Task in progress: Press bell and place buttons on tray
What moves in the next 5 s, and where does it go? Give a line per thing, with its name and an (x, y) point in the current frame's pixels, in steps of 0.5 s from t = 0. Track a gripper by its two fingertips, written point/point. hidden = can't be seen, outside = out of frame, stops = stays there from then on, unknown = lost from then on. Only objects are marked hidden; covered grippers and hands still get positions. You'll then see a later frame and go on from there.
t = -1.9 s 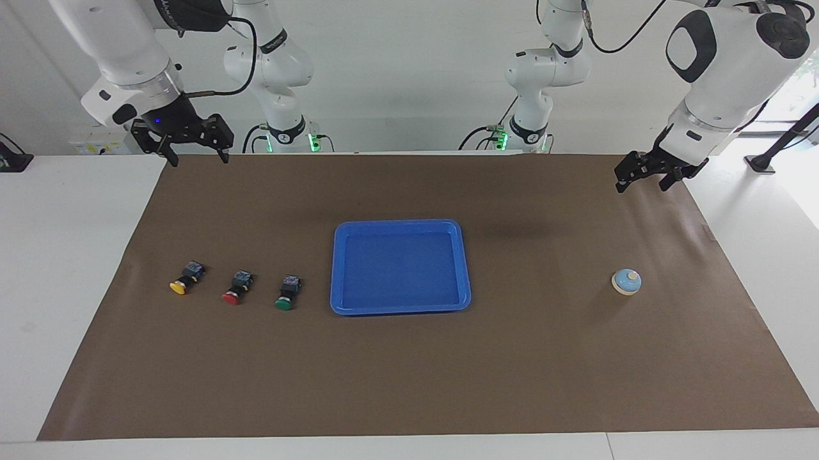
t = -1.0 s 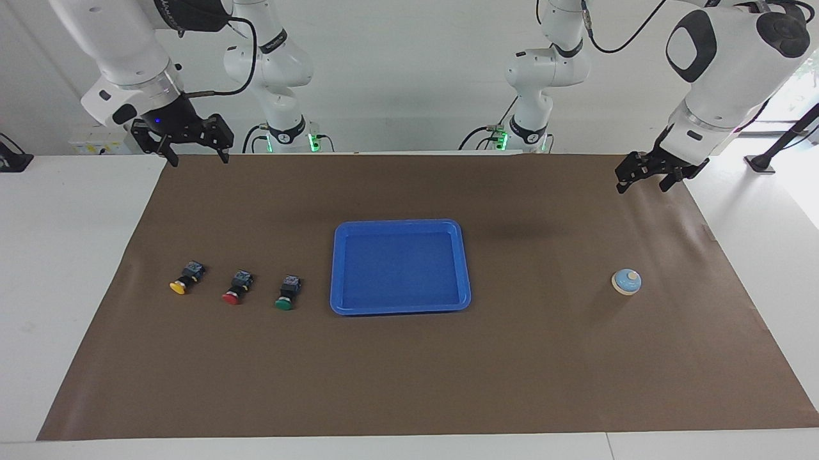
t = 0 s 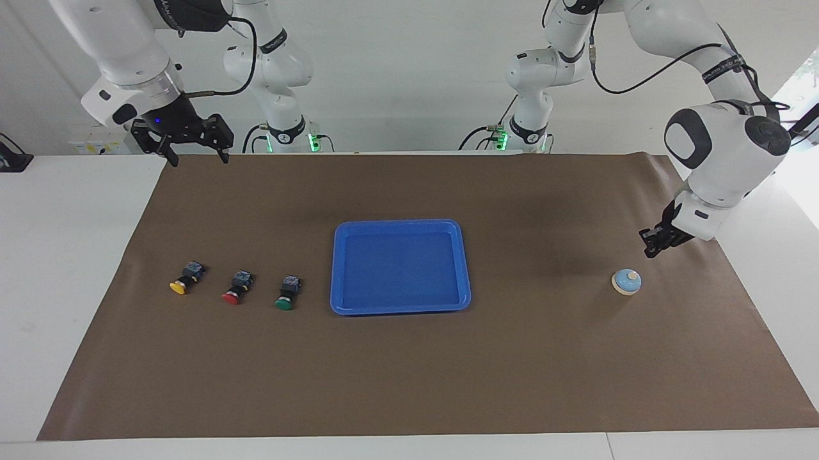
robot's left gripper: (656, 255)/(657, 255) (650, 270)/(650, 270) (640, 274)/(641, 274) (647, 254)/(649, 254) (640, 198)/(669, 195) (630, 180)/(669, 177) (633, 178)/(672, 175) (631, 180)/(671, 178) (618, 181)/(659, 180) stops
robot's right gripper: (176, 162)/(223, 159) (176, 162)/(223, 159) (176, 162)/(223, 159) (176, 162)/(223, 159) (176, 162)/(223, 159) (175, 161)/(222, 158) (187, 180)/(234, 177) (248, 232)/(287, 230) (262, 268)/(297, 267) (269, 283)/(301, 283) (280, 285)/(296, 284)

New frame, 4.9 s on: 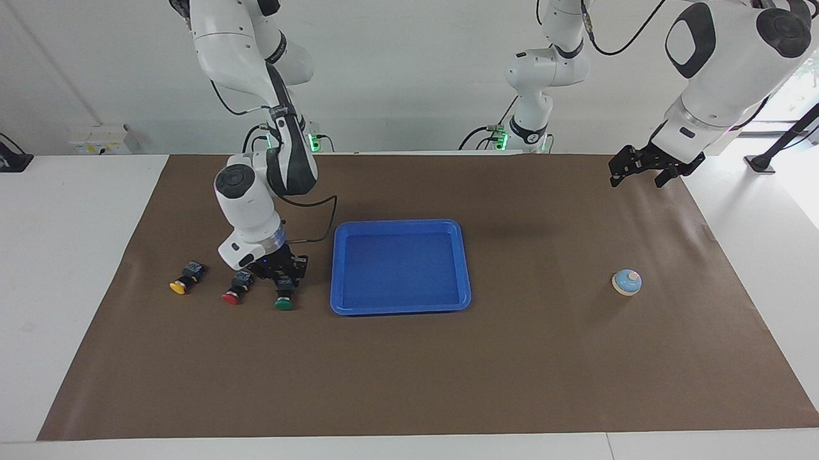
green push button: (285, 293) (298, 289) (360, 279) (364, 281) stops
red push button: (238, 287) (238, 287) (238, 287) (238, 287) (238, 287) (238, 287) (238, 287) (238, 287) (238, 286) (248, 281) (310, 266)
robot's right gripper: (279, 285)/(295, 285) (306, 278)/(322, 277) (353, 272)/(368, 271) (356, 275)/(372, 275) (331, 264)/(367, 266) (250, 267)/(289, 269) (217, 276)/(255, 280) (221, 284)/(255, 291) (234, 286)/(254, 290) (227, 277)/(243, 280) (309, 263)/(327, 264)

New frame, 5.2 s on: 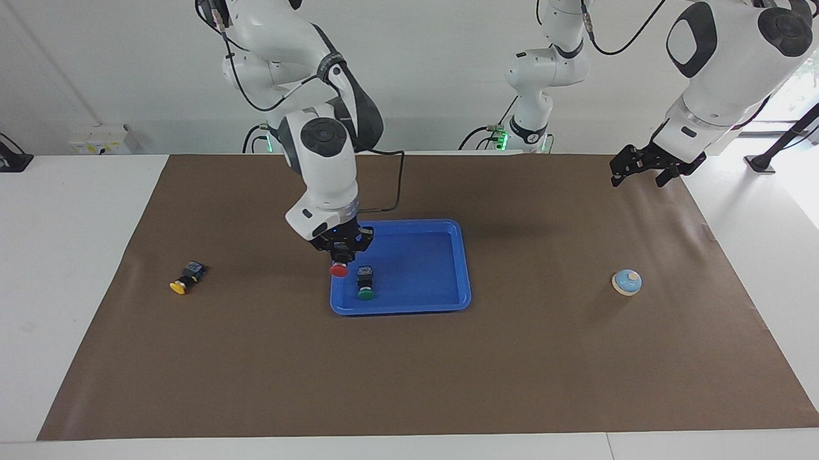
red push button: (340, 259) (394, 266) stops
yellow push button: (187, 277) (187, 277) (187, 277) (187, 277) (187, 277) (187, 277) (187, 277) (187, 277) (199, 275) (276, 267) (350, 255)
robot's right gripper: (335, 257)/(352, 258) (387, 265)/(403, 266) (392, 268)/(408, 269) (360, 259)/(395, 265) (230, 266)/(269, 272) (170, 271)/(206, 280) (163, 268)/(194, 279) (183, 280)/(204, 287) (196, 276)/(210, 280) (264, 270)/(281, 271) (372, 254)/(388, 254)

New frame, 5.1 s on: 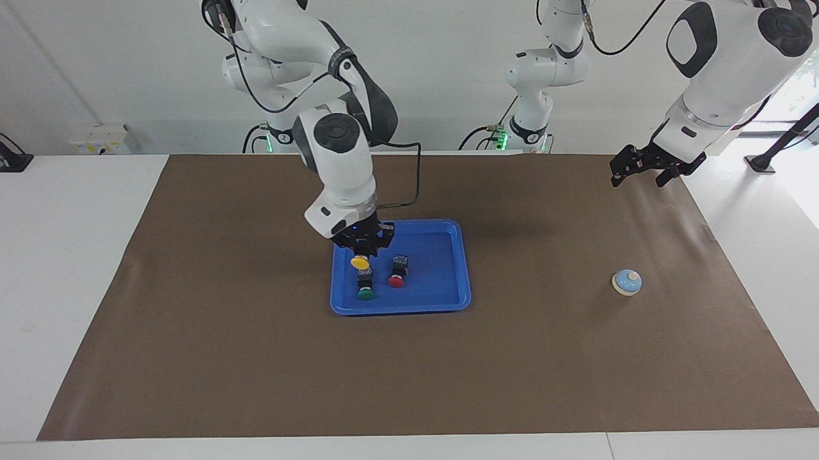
yellow push button: (362, 253) (421, 262) (431, 264) stops
robot's left gripper: (620, 181)/(661, 180) (620, 181)/(661, 180) (620, 181)/(661, 180) (620, 181)/(661, 180) (620, 181)/(661, 180) (620, 181)/(661, 180) (620, 181)/(661, 180) (620, 181)/(661, 180) (620, 181)/(661, 180) (620, 181)/(661, 180) (638, 201)/(663, 199)
robot's right gripper: (388, 254)/(404, 254) (424, 266)/(438, 265) (424, 268)/(442, 266) (380, 261)/(416, 264) (266, 253)/(308, 251) (193, 211)/(239, 207) (189, 170)/(235, 166) stops

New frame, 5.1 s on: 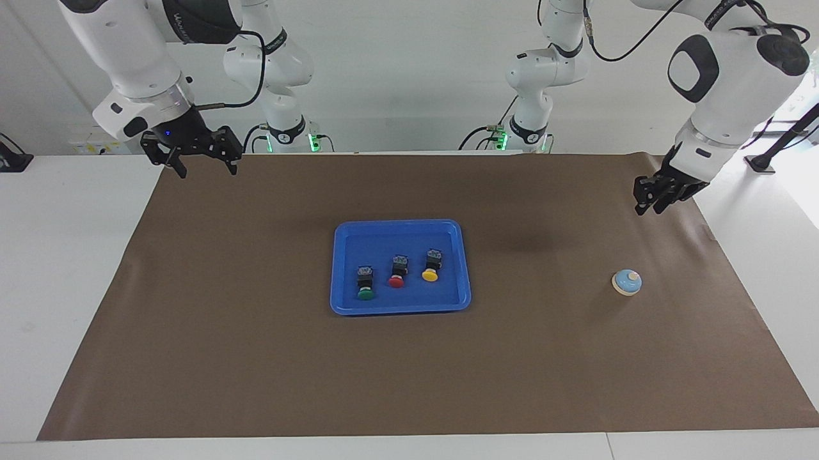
robot's left gripper: (643, 209)/(661, 207) (645, 261)/(645, 261) (638, 275)/(638, 275) (639, 262)/(650, 260) (628, 200)/(665, 196) (621, 187)/(659, 183) (610, 188)/(649, 186) stops

